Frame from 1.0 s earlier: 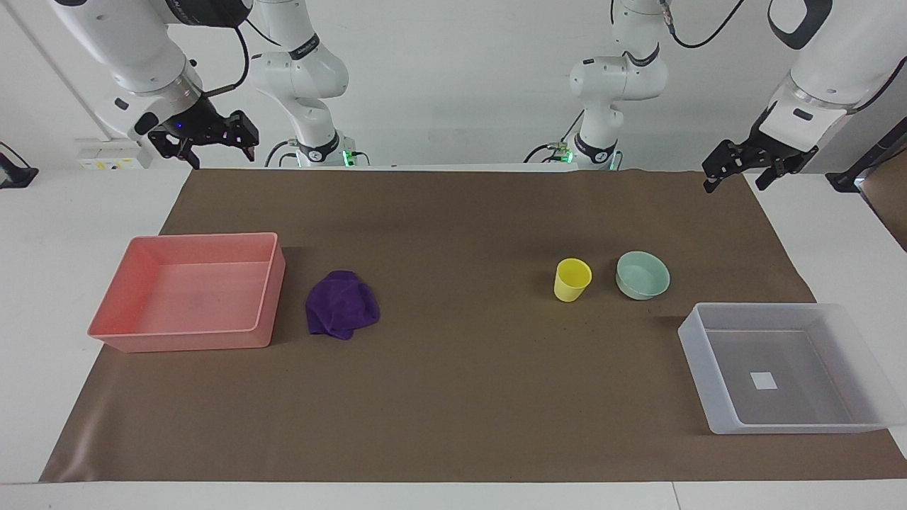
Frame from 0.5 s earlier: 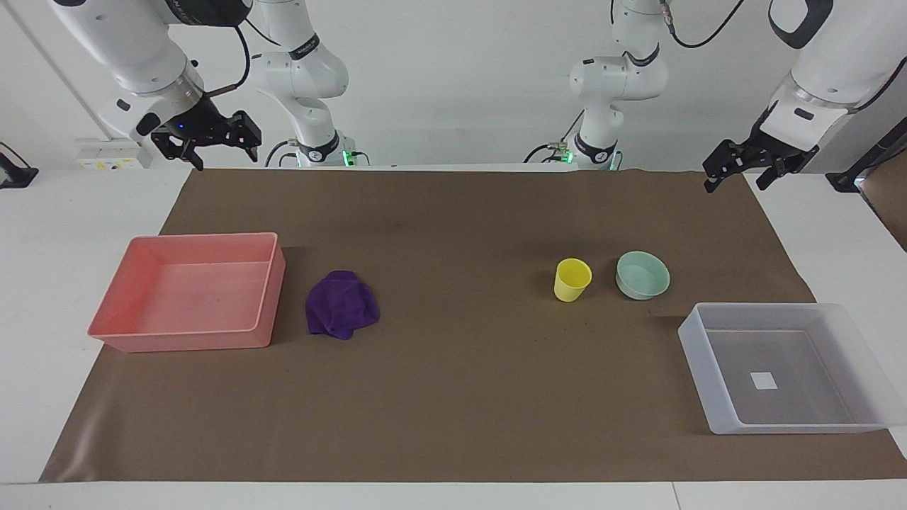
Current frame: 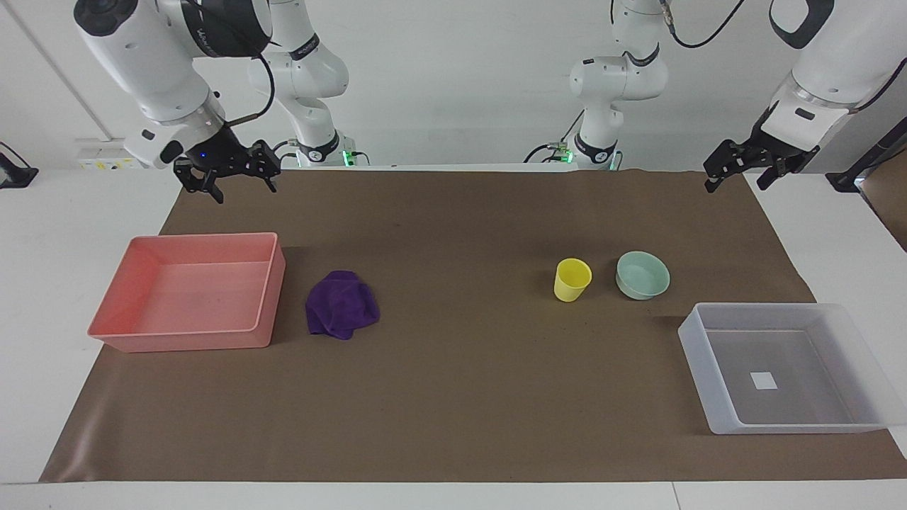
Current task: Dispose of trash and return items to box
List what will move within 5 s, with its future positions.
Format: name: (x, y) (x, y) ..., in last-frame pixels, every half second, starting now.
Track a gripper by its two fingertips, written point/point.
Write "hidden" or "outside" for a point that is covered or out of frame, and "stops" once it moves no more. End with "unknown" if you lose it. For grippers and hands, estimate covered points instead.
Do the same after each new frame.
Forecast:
purple cloth: (342, 305) (342, 305) (342, 305) (340, 306) (332, 309) (292, 275) (221, 250) (205, 271) (225, 292) stops
pale green bowl: (642, 275) (642, 275) (642, 275) (642, 275) (642, 275) (640, 276) (634, 278) (698, 279) (749, 357) (743, 368) (743, 368)
robot's left gripper: (713, 188)/(761, 185) (707, 201)/(754, 197) (675, 220)/(716, 216) (667, 231)/(706, 227) (665, 233)/(703, 228) (647, 273)/(679, 266) (651, 288)/(660, 285) (713, 270)/(714, 270) (767, 348)/(768, 347) (751, 320)/(768, 309) (587, 259)/(623, 250)
robot's right gripper: (220, 197)/(269, 187) (279, 255)/(324, 244) (318, 300)/(358, 290) (331, 319)/(357, 313) (331, 313)/(336, 312) (287, 277)/(293, 276) (211, 252)/(218, 251) (196, 273)/(200, 272) (209, 292)/(227, 288) (213, 281)/(257, 273) (231, 238)/(278, 233)

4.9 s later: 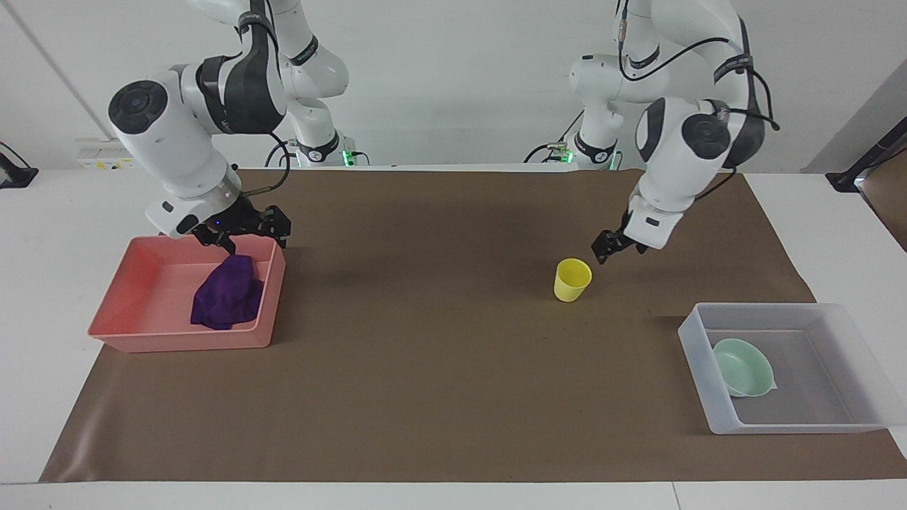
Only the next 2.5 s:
yellow cup: (572, 279) (572, 279) (582, 283) (682, 298) (770, 341) (753, 364)
robot's left gripper: (604, 262)/(640, 252) (572, 267)/(599, 260) (598, 276)/(599, 276) (688, 286)/(690, 285) (790, 332)/(791, 331) (771, 352)/(779, 343)
robot's right gripper: (235, 251)/(281, 245) (220, 180)/(268, 175) (208, 159)/(257, 151) stops

